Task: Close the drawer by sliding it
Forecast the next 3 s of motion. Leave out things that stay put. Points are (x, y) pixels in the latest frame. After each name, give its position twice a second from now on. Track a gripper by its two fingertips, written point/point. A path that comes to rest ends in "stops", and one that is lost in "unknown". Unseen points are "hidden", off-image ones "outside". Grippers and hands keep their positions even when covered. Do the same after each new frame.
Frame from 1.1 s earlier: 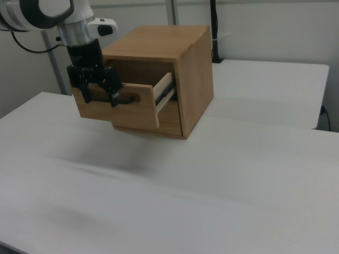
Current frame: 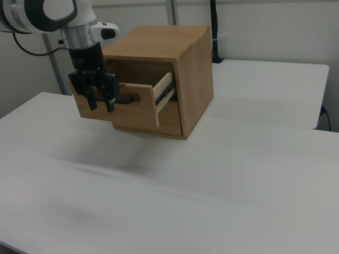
wooden drawer with black handle: (126, 98) (127, 97) (131, 90) (136, 83) (139, 79) stops
gripper: (113, 111)/(95, 108) (101, 117)/(101, 117) (113, 104)/(113, 104) (127, 88)/(126, 88) (131, 83)/(131, 83) (126, 85)/(126, 85) (108, 99)/(102, 98)

